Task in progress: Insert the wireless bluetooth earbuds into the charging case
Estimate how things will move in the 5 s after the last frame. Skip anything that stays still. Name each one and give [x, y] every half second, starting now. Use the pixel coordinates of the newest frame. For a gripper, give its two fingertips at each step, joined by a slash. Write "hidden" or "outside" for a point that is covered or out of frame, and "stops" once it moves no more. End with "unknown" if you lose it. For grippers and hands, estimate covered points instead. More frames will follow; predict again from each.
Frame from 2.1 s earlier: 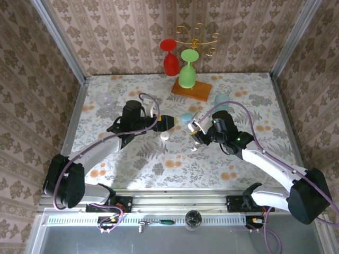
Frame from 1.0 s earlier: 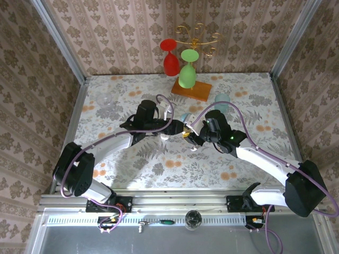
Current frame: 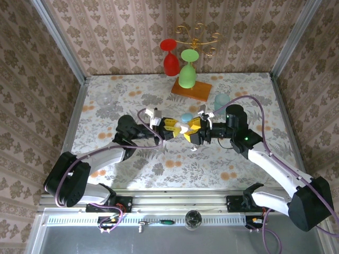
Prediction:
white earbud charging case: [182, 128] [181, 129] [181, 129] [180, 129] [180, 131] [180, 133] [179, 133] [176, 131] [171, 128] stops
robot's left gripper: [180, 125]/[180, 129] [180, 128]/[180, 132] [180, 126]/[179, 135] [179, 131]/[179, 139] [181, 133]/[181, 137] [181, 134]/[181, 136] [181, 134]/[181, 136] [174, 134]/[174, 136] [170, 131]/[171, 133] stops
robot's right gripper: [184, 134]/[187, 126] [184, 133]/[184, 128] [184, 130]/[184, 128] [184, 130]/[184, 128] [184, 135]/[184, 133] [183, 133]/[184, 131] [184, 122]/[192, 112] [192, 115]/[203, 110] [196, 137]/[203, 139] [194, 146]/[199, 148] [194, 148]/[197, 149]

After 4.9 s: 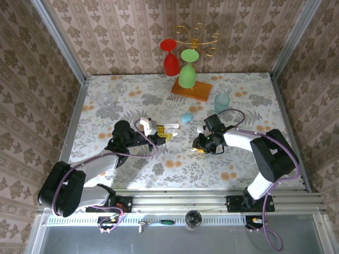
white wireless earbud: [194, 149] [194, 145] [191, 135] [185, 132] [179, 135] [179, 136] [178, 137] [178, 137] [178, 137] [178, 135] [175, 134]
robot's left gripper: [170, 132]/[171, 134] [170, 133]/[171, 136] [171, 137]/[171, 140] [173, 138]/[173, 141] [173, 137]/[173, 139] [174, 137]/[174, 139] [174, 136]/[174, 138] [174, 135]/[175, 137] [175, 135]/[175, 137] [174, 133]/[175, 135] [171, 131]/[172, 133]
robot's right gripper: [193, 147]/[197, 149] [195, 147]/[197, 148] [193, 131]/[195, 129] [186, 132]/[187, 129] [181, 135]/[182, 131] [181, 135]/[182, 132] [181, 139]/[181, 133] [183, 135]/[188, 123] [181, 135]/[187, 124] [182, 128]/[190, 118] [193, 124]/[203, 121]

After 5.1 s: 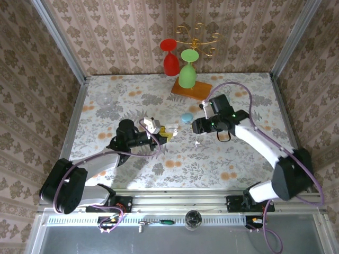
white earbud charging case: [172, 130] [171, 131] [171, 132] [171, 133] [171, 133] [173, 134] [178, 133] [183, 130] stops
white wireless earbud: [175, 134] [175, 135] [174, 137] [174, 137] [174, 138] [176, 138] [181, 137] [186, 134] [186, 133] hidden hidden
white wireless earbud: [197, 143] [197, 143] [197, 143] [196, 145] [196, 145] [197, 141] [195, 126] [187, 124] [183, 126] stops
robot's left gripper: [171, 132]/[171, 134] [170, 133]/[171, 136] [170, 134]/[171, 137] [170, 135]/[171, 137] [170, 135]/[171, 137] [171, 137]/[172, 139] [177, 135]/[178, 137] [183, 131]/[184, 133] stops
robot's right gripper: [194, 127]/[204, 125] [196, 141]/[203, 142] [195, 141]/[201, 142] [195, 142]/[199, 142] [195, 142]/[198, 143] [197, 139]/[200, 139] [196, 119]/[199, 118] [187, 120]/[189, 119] [183, 124]/[186, 122] [181, 125]/[183, 123] [179, 126]/[182, 124]

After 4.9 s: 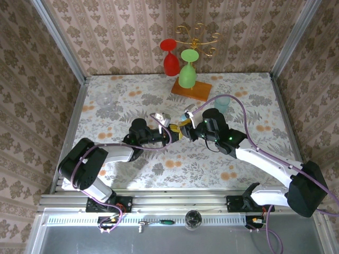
white earbud charging case: [182, 129] [181, 127] [181, 129] [181, 131] [180, 133] [180, 134] [180, 137] [180, 140] [180, 140] [182, 141] [187, 141]
white wireless earbud: [181, 127] hidden [185, 131] [185, 132] [184, 134] [184, 135] hidden hidden hidden hidden hidden
robot's left gripper: [183, 130]/[184, 132] [182, 128]/[183, 130] [180, 132]/[182, 135] [180, 133]/[181, 135] [180, 132]/[181, 134] [180, 136]/[181, 139] [178, 136]/[179, 139] [179, 139]/[180, 142] [181, 141]/[181, 144] [180, 138]/[181, 145] [175, 133]/[179, 149]
robot's right gripper: [179, 126]/[182, 124] [178, 124]/[185, 118] [182, 110]/[192, 106] [181, 124]/[192, 120] [185, 127]/[195, 122] [183, 119]/[192, 115] [182, 131]/[191, 126] [187, 142]/[192, 130] [184, 145]/[185, 136] [184, 142]/[185, 139] [193, 137]/[195, 136]

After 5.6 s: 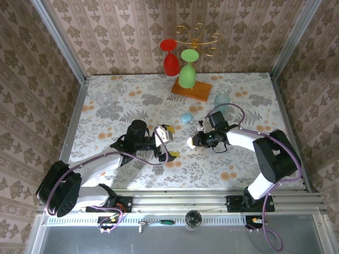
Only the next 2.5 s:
robot's left gripper: [175, 133]/[179, 152] [172, 132]/[178, 150] [129, 118]/[146, 128] [102, 125]/[121, 126] [104, 121]/[122, 121] [105, 121]/[123, 121]
robot's right gripper: [193, 143]/[195, 143] [194, 139]/[204, 141] [213, 119]/[231, 116] [228, 121]/[246, 121] [226, 118]/[243, 118] [226, 118]/[243, 118]

